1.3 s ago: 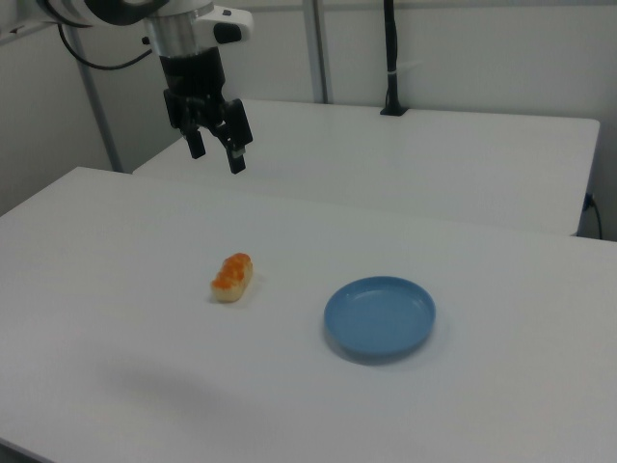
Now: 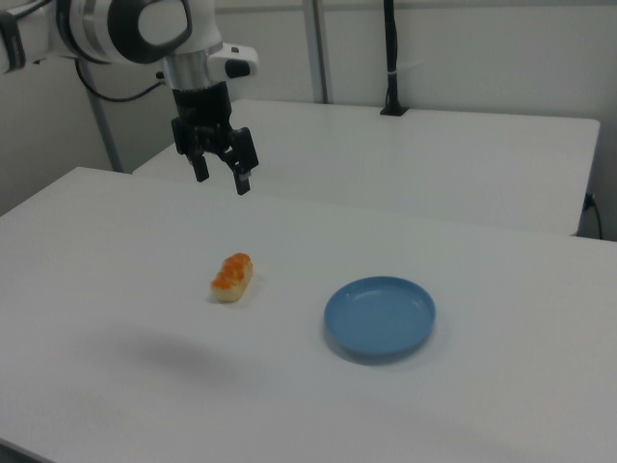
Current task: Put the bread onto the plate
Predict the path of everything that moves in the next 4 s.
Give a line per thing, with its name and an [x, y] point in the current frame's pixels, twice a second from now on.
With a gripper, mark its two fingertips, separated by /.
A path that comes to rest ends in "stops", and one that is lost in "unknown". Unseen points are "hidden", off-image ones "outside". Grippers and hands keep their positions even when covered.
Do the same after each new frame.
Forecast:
orange-topped bread: [232, 277] [232, 277] [231, 276] [229, 276] [259, 267] [306, 254] [348, 282] [385, 311] [385, 311]
gripper: [244, 193]/[207, 181] [235, 218]/[198, 211] [239, 260]/[204, 255] [246, 290]/[213, 287] [235, 266]/[213, 264] [312, 261]/[285, 260] [387, 305]/[358, 303] [402, 311]/[363, 303] [296, 208]/[258, 196]

